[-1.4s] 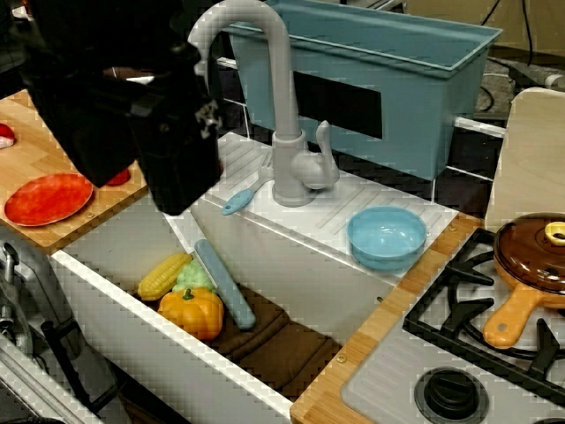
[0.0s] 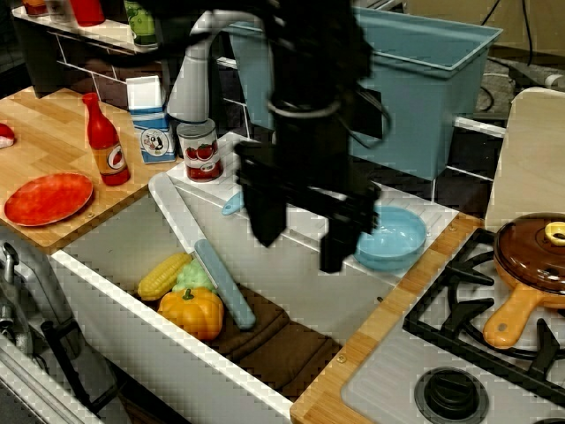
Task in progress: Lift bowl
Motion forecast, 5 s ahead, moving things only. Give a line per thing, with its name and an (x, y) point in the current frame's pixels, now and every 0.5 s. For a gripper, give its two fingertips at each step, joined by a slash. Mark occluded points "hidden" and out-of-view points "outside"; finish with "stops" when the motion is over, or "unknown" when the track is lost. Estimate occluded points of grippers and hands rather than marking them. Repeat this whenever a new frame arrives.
light blue bowl: (387, 238) (387, 238) (387, 238) (387, 238) (387, 238) (387, 238) (385, 237) (375, 239) (354, 252) (337, 237) (323, 202)
black robot gripper: (267, 244)/(330, 270) (324, 217)/(384, 241) (348, 218)/(405, 240) (363, 226)/(418, 246) (372, 233)/(427, 252) (372, 239)/(427, 257) (367, 246)/(423, 264) (371, 254)/(409, 271) (368, 271)/(394, 281) (360, 256)/(382, 263) (349, 220)/(373, 227)

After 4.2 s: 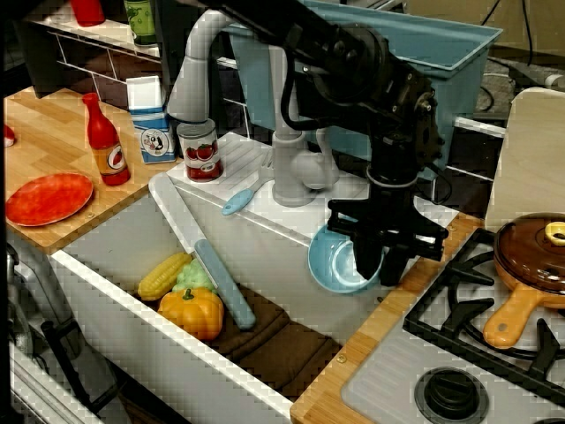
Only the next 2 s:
light blue bowl: (345, 257) (331, 223) (307, 181) (265, 129) (237, 96)
black robot gripper: (366, 277)/(388, 284) (355, 242)/(379, 249) (333, 196)/(358, 204) (290, 138)/(320, 146) (260, 104)/(292, 113)

